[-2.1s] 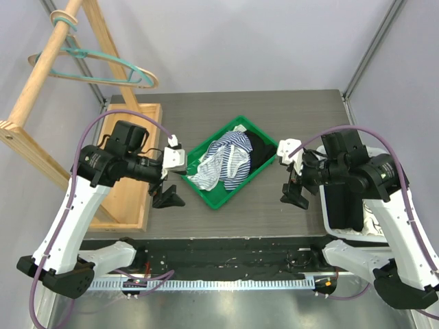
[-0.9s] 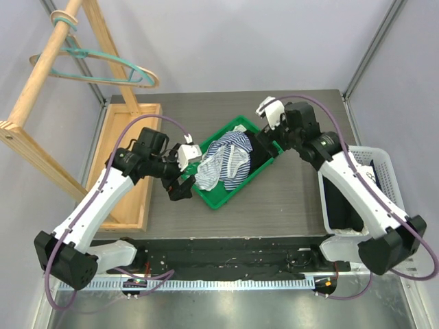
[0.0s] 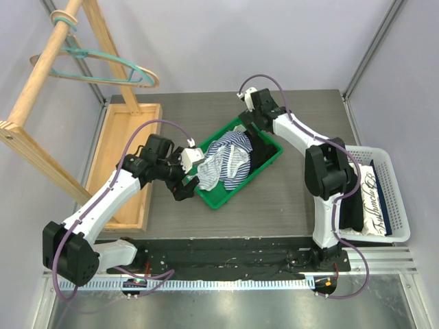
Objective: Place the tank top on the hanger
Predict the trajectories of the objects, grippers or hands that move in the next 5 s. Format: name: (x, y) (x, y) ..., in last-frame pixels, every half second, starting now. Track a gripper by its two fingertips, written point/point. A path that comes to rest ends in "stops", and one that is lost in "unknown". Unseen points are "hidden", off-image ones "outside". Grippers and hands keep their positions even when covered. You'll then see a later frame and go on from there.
green plastic bin: (230, 162) (234, 159) (246, 146) (254, 134) (254, 134) (254, 132) (252, 129) (275, 124) (289, 121) stops
blue and white striped tank top: (224, 160) (227, 158) (240, 145) (250, 135) (250, 135) (250, 132) (249, 128) (272, 123) (286, 121) stops
black garment: (255, 149) (259, 147) (270, 134) (279, 124) (279, 124) (276, 121) (271, 116) (292, 110) (307, 108) stops
white garment: (235, 145) (237, 143) (249, 132) (259, 122) (259, 122) (255, 120) (251, 116) (272, 111) (286, 109) stops
robot's left gripper: (184, 174)/(194, 195) (184, 174)/(194, 194) (184, 174)/(194, 194) (182, 173)/(193, 193) (172, 164)/(188, 182) (167, 162)/(184, 178) (168, 162)/(184, 179) (168, 162)/(184, 179) (167, 162)/(184, 178) stops
robot's right gripper: (256, 129)/(274, 117) (259, 130)/(277, 118) (275, 109)/(293, 98) (270, 105)/(289, 93) (228, 155)/(240, 140) (228, 173)/(235, 163) (245, 169)/(246, 166) (276, 162)/(278, 158) (292, 156)/(298, 143) (245, 126)/(256, 112) (244, 135)/(259, 120)

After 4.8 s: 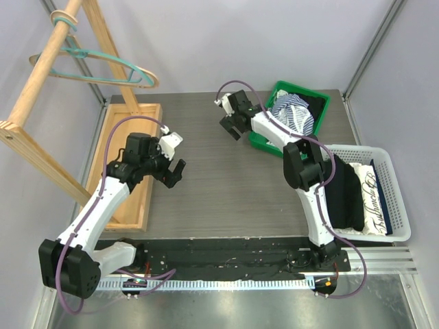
green plastic bin: (289, 121) (294, 121) (310, 117) (319, 116) (327, 116) (330, 115) (333, 115) stops
blue and white striped tank top: (287, 121) (291, 120) (308, 117) (318, 116) (327, 115) (329, 115) (331, 115) stops
black garment: (307, 108) (309, 108) (316, 104) (321, 103) (325, 102) (327, 103) (329, 104) stops
white garment: (287, 109) (289, 109) (300, 110) (309, 112) (316, 113) (318, 114) (320, 114) stops
robot's right gripper: (238, 134)/(253, 119) (256, 139)/(270, 123) (279, 136)/(294, 121) (288, 128)/(304, 114) (295, 120)/(312, 106) (292, 122)/(308, 109) (307, 116)/(325, 106) (290, 115)/(310, 105) (326, 99)/(350, 98) (316, 107)/(336, 107) (317, 108)/(326, 109)

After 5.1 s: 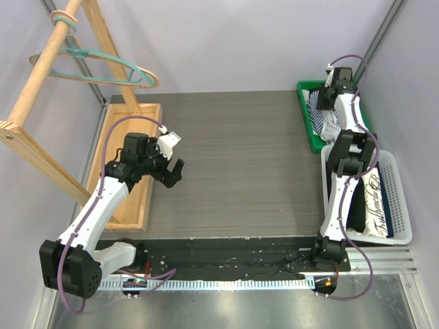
blue and white striped tank top: (333, 115) (333, 115) (331, 106) (304, 79) (240, 106) (222, 147) stops
robot's left gripper: (164, 162)/(181, 177) (164, 162)/(181, 177) (164, 162)/(181, 177) (163, 162)/(181, 177) (161, 160)/(179, 175) (161, 161)/(179, 175) (164, 162)/(181, 177) (177, 154)/(192, 167) (184, 144)/(199, 156) (187, 144)/(201, 155) (190, 142)/(204, 154)
robot's right gripper: (317, 108)/(324, 109) (319, 109)/(319, 109) (327, 78)/(327, 78) (313, 43)/(314, 43) (243, 69)/(243, 69) (238, 117)/(257, 104) (249, 128)/(268, 115) (248, 159)/(263, 145) (242, 177)/(255, 161) (239, 187)/(250, 171) (238, 195)/(248, 178)

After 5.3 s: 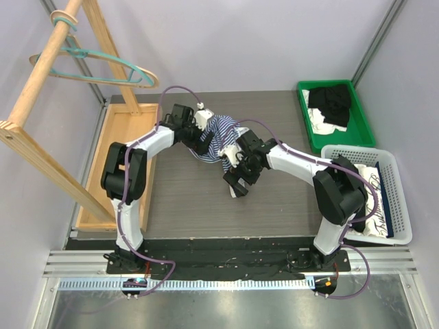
blue and white striped tank top: (222, 147) (222, 147) (222, 148) (221, 148) (220, 145) (218, 143) (219, 148) (221, 152) (222, 158) (222, 161) (222, 162)
robot's left gripper: (194, 139)/(208, 151) (197, 143)/(206, 151) (199, 146)/(204, 150) (200, 152)/(200, 152) (196, 146)/(196, 146) (187, 143)/(187, 144) (178, 137)/(179, 137) (174, 139)/(175, 141) (181, 149)/(182, 151) (176, 143)/(190, 157) (178, 143)/(191, 163)
robot's right gripper: (238, 196)/(248, 180) (239, 196)/(246, 184) (241, 193)/(244, 189) (242, 191)/(242, 191) (251, 177)/(251, 177) (274, 135)/(274, 135) (288, 107)/(288, 107) (294, 99)/(295, 98) (284, 123)/(285, 123) (275, 131)/(291, 120) (275, 132)/(292, 118)

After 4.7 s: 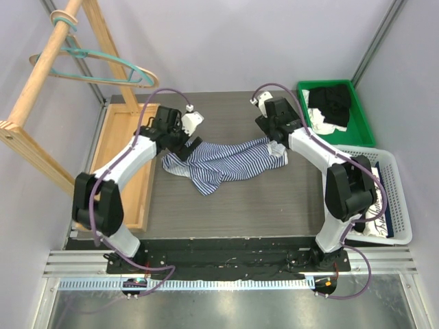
robot's left gripper: (174, 138)/(190, 154) (183, 155)/(193, 174) (190, 170)/(197, 183) (195, 174)/(197, 178) (197, 178)/(198, 180) (196, 172)/(196, 172) (181, 164)/(181, 164) (172, 180)/(172, 181) (177, 184)/(177, 184) (180, 185)/(180, 185) (181, 186)/(181, 186)
robot's right gripper: (276, 130)/(293, 118) (272, 136)/(288, 122) (270, 145)/(285, 131) (270, 147)/(285, 133) (270, 148)/(285, 134) (270, 149)/(285, 135) (269, 151)/(284, 136) (259, 160)/(272, 151) (256, 161)/(265, 157) (255, 166)/(265, 163) (257, 163)/(260, 163)

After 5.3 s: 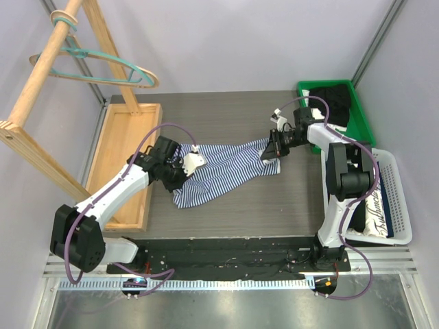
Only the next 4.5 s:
blue and white striped tank top: (219, 170) (221, 167) (234, 140) (229, 128) (231, 128) (227, 139) (225, 154) (228, 173) stops
robot's left gripper: (182, 187)/(182, 187) (176, 177)/(176, 177) (160, 127)/(160, 127) (154, 114)/(154, 114) (152, 107)/(152, 107) (150, 98)/(151, 98) (194, 187)/(194, 187) (213, 186)/(213, 208) (201, 144)/(211, 164) (199, 147)/(210, 164)
robot's right gripper: (261, 159)/(261, 159) (263, 147)/(263, 147) (281, 93)/(282, 93) (291, 79)/(291, 79) (287, 67)/(287, 67) (282, 69)/(283, 69) (282, 149)/(282, 149) (284, 158)/(295, 148) (282, 164)/(294, 156) (275, 176)/(286, 172)

